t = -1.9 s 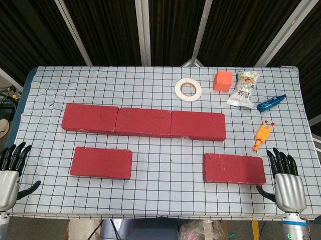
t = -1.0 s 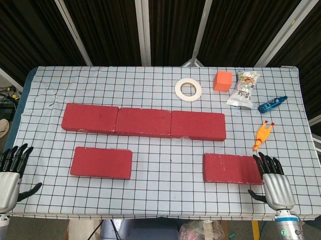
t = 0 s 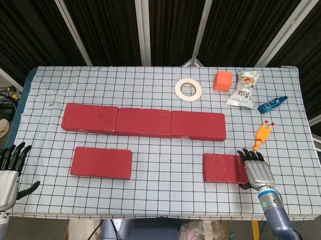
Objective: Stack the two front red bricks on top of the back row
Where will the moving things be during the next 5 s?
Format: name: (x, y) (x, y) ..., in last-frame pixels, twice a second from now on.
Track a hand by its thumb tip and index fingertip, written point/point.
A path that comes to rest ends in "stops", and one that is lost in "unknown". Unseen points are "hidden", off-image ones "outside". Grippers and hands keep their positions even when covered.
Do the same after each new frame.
scuffed red brick: (234, 169) (234, 169) (234, 169) (234, 167) (235, 167) (227, 147) (209, 128) (186, 117) (178, 119) (176, 119) (174, 120)
left robot hand: (39, 182)/(31, 146) (39, 181)/(31, 145) (38, 181)/(29, 145) (38, 180)/(28, 144) (37, 181)/(27, 145) (37, 179)/(27, 144) (36, 178)/(25, 142) (33, 177)/(21, 141) (32, 175)/(19, 140) (30, 175)/(17, 139) (30, 175)/(16, 139)
right robot hand: (239, 185)/(238, 151) (235, 185)/(233, 152) (233, 184)/(232, 151) (233, 183)/(231, 151) (233, 182)/(231, 152) (225, 163)/(223, 131) (207, 142)/(205, 110) (184, 131)/(183, 100) (176, 132)/(175, 101) (174, 133)/(173, 102) (172, 133)/(171, 103)

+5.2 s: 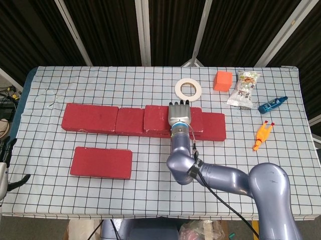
left robot hand: (30, 175)/(16, 139) (30, 175)/(16, 139) (29, 175)/(16, 139) (28, 175)/(14, 139) (33, 176)/(21, 140) (51, 181)/(48, 145) (65, 178)/(69, 142) (77, 178)/(86, 142) (89, 178)/(101, 143) (92, 179)/(104, 145) (93, 176)/(105, 144)
right robot hand: (171, 134)/(171, 103) (171, 134)/(171, 104) (171, 134)/(171, 102) (170, 135)/(169, 103) (200, 134)/(200, 98) (249, 149)/(260, 112) (259, 179)/(268, 143) (260, 188)/(270, 153) stops

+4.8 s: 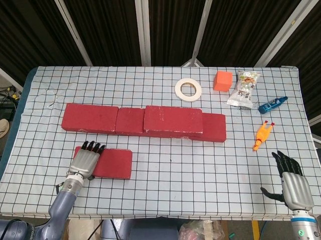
red brick: (101, 163) (102, 158) (100, 144) (103, 124) (102, 112) (100, 111) (105, 112) (110, 114) (114, 116) stops
left robot hand: (93, 179)/(105, 146) (94, 173)/(105, 142) (91, 160)/(102, 129) (93, 139)/(103, 107) (92, 126)/(101, 96) (91, 123)/(100, 95) (97, 124)/(105, 96) (102, 126)/(111, 99) (107, 128)/(115, 101) (109, 128)/(118, 101) (109, 127)/(118, 99)
right robot hand: (261, 188)/(272, 153) (260, 188)/(272, 153) (260, 188)/(272, 153) (261, 186)/(273, 152) (262, 184)/(275, 152) (263, 184)/(276, 151) (264, 183)/(277, 151) (265, 183)/(279, 151) stops

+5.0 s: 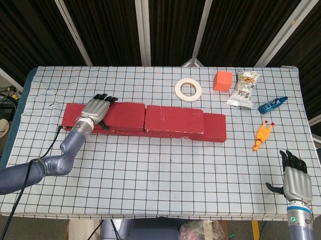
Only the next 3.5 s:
left robot hand: (109, 127)/(118, 99) (109, 129)/(118, 98) (87, 134)/(92, 100) (75, 140)/(80, 109) (77, 139)/(81, 109) (81, 141)/(85, 111) (83, 142)/(88, 112) (84, 142)/(89, 113)

